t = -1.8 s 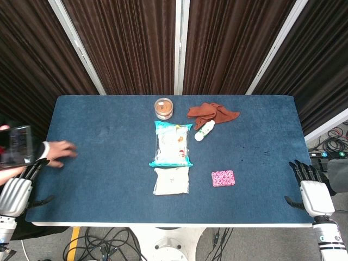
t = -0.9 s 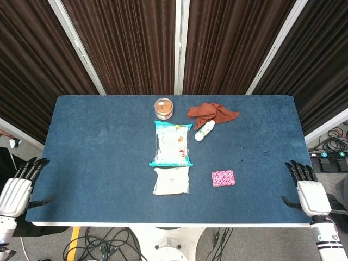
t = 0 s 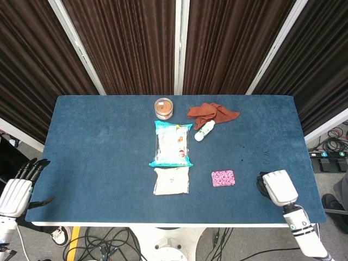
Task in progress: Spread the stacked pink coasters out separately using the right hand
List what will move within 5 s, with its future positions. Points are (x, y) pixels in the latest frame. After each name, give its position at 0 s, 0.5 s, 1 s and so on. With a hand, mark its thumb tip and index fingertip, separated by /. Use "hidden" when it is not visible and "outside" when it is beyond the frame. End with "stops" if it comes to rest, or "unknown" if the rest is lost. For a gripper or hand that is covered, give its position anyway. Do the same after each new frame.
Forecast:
pink patterned coaster: (223, 178) (223, 178) (223, 178) (223, 178) (223, 178) (223, 178) (223, 178) (223, 177) (225, 173) (226, 161) (222, 156)
left robot hand: (54, 197)/(51, 162) (53, 197)/(49, 162) (51, 196)/(46, 161) (49, 196)/(44, 160) (48, 196)/(43, 160) (48, 195)/(43, 160) stops
right robot hand: (258, 184)/(258, 178) (246, 195)/(236, 169) (236, 191)/(226, 167) (227, 187)/(217, 165) (227, 188)/(217, 167) (225, 187)/(217, 167) (224, 186)/(217, 168) (224, 186)/(217, 168) (225, 182)/(219, 164) (227, 169)/(220, 151) (222, 164)/(217, 146)

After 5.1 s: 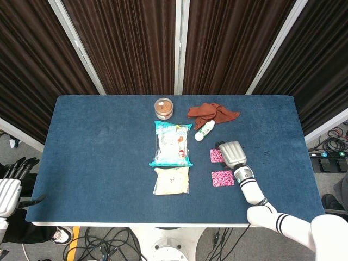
pink patterned coaster: (223, 178) (223, 178) (223, 178) (223, 178) (223, 178) (222, 178) (222, 178) (223, 178) (225, 176) (237, 172) (256, 173)
right robot hand: (221, 164)/(216, 145) (225, 166)/(218, 147) (231, 175)/(223, 156) (231, 185)/(221, 166) (225, 185)/(216, 167) (223, 185)/(215, 168) (223, 185)/(215, 169) (223, 185)/(215, 168) (225, 183)/(218, 166) (236, 180)/(230, 162) (254, 182)/(250, 164)

